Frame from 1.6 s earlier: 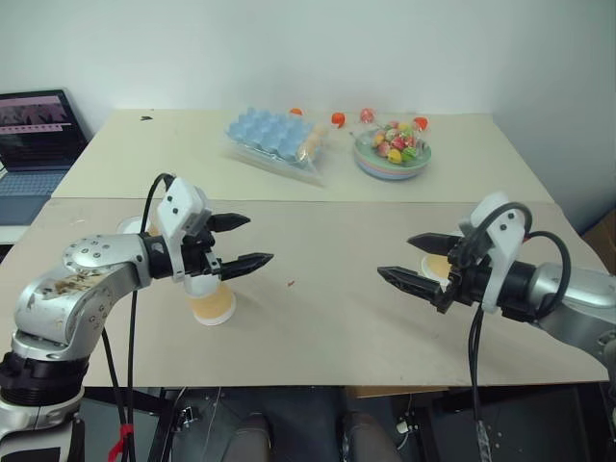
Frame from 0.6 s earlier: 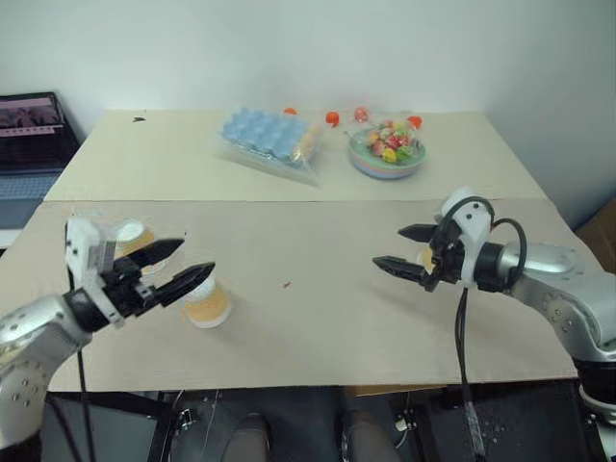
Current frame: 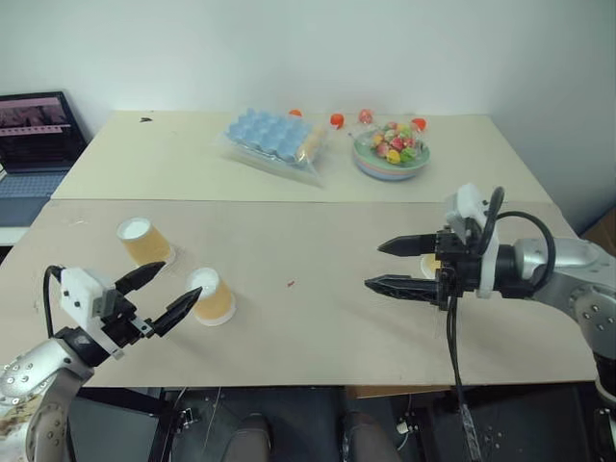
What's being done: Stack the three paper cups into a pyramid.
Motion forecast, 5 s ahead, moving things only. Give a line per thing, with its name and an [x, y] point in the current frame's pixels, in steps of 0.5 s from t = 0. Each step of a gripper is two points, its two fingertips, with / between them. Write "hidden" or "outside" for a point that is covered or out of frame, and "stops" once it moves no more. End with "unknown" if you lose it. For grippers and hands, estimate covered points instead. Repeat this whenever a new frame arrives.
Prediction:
orange paper cup: [210, 297] [215, 283] [221, 268] [244, 247] [287, 254] [331, 261] stops
left gripper: [166, 262]/[202, 287] [186, 248]/[218, 271] [206, 234]/[234, 256] [244, 215]/[267, 238] [294, 224]/[310, 248] [344, 233]/[353, 258] [335, 190]/[353, 220] [293, 146]/[323, 176] [127, 145]/[184, 151] [90, 191]/[149, 190] [114, 213]/[164, 212]
right gripper: [377, 248]/[364, 282] [381, 244]/[365, 278] [384, 239]/[367, 273] [389, 236]/[369, 269] [395, 240]/[370, 272] [400, 244]/[371, 275] [398, 241]/[369, 273] [389, 240]/[363, 273] [367, 241]/[347, 274] stops

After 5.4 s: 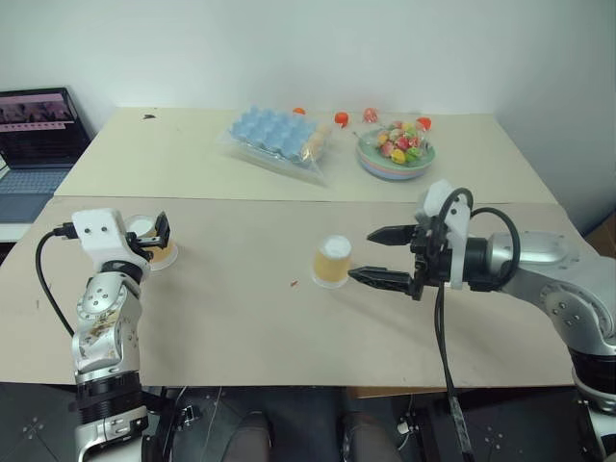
orange paper cup: [148, 244] [148, 244] [151, 243] [170, 216] [241, 206] [275, 244] [290, 261] [295, 262] [295, 270] stops
left gripper: [114, 213]/[164, 211] [111, 210]/[160, 208] [125, 216]/[166, 218] [150, 193]/[185, 198] [231, 181]/[260, 198] [274, 217]/[294, 242] [289, 233]/[309, 259] [296, 233]/[315, 262] [303, 223]/[321, 258] [301, 209]/[320, 244] [317, 171]/[332, 211]
right gripper: [367, 238]/[347, 272] [368, 238]/[348, 272] [371, 237]/[351, 271] [373, 237]/[352, 270] [378, 238]/[355, 269] [386, 238]/[361, 270] [395, 239]/[366, 270] [398, 238]/[369, 269] stops

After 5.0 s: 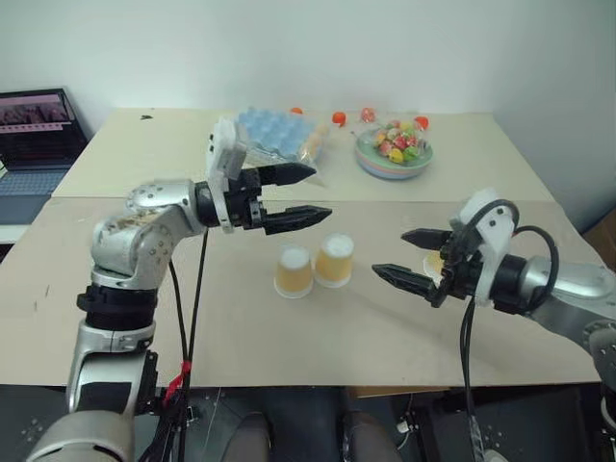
orange paper cup: [335, 261] [335, 261] [326, 261] stops
orange paper cup: [295, 270] [295, 270] [287, 272] [287, 272] [287, 272] [287, 272] [284, 271] stops
orange paper cup: [452, 259] [452, 259] [444, 255] [444, 255] [444, 255] [442, 250] [403, 210] [345, 190] [316, 193] [292, 212] [296, 222]
left gripper: [317, 171]/[332, 211] [298, 188]/[306, 234] [297, 196]/[303, 243] [274, 212]/[278, 259] [275, 217]/[280, 268] [276, 218]/[282, 269] [249, 240]/[257, 287] [234, 252]/[244, 295] [229, 238]/[248, 276] [224, 246]/[244, 286] [228, 247]/[246, 287]
right gripper: [400, 236]/[372, 267] [486, 245]/[449, 269] [511, 267]/[473, 278] [477, 246]/[444, 259] [464, 235]/[431, 248] [456, 229]/[432, 242] [415, 180]/[391, 205] [355, 153]/[332, 186] [327, 158]/[303, 183] [299, 175]/[276, 205] [302, 189]/[281, 218]

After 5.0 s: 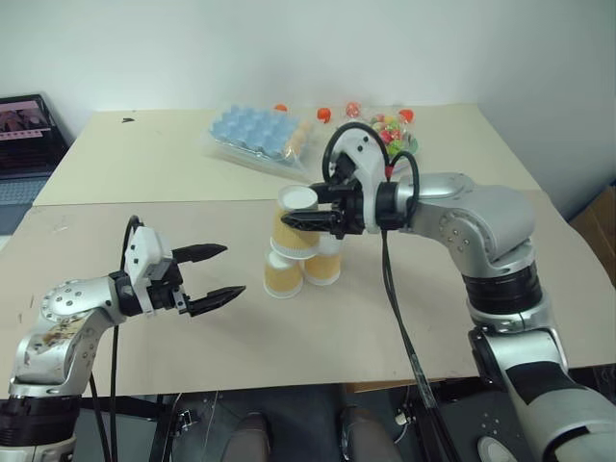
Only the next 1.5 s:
orange paper cup: [296, 222] [301, 225] [305, 233] [305, 233]
right gripper: [302, 189]/[281, 218] [306, 192]/[286, 223] [308, 197]/[287, 233] [312, 181]/[288, 214]

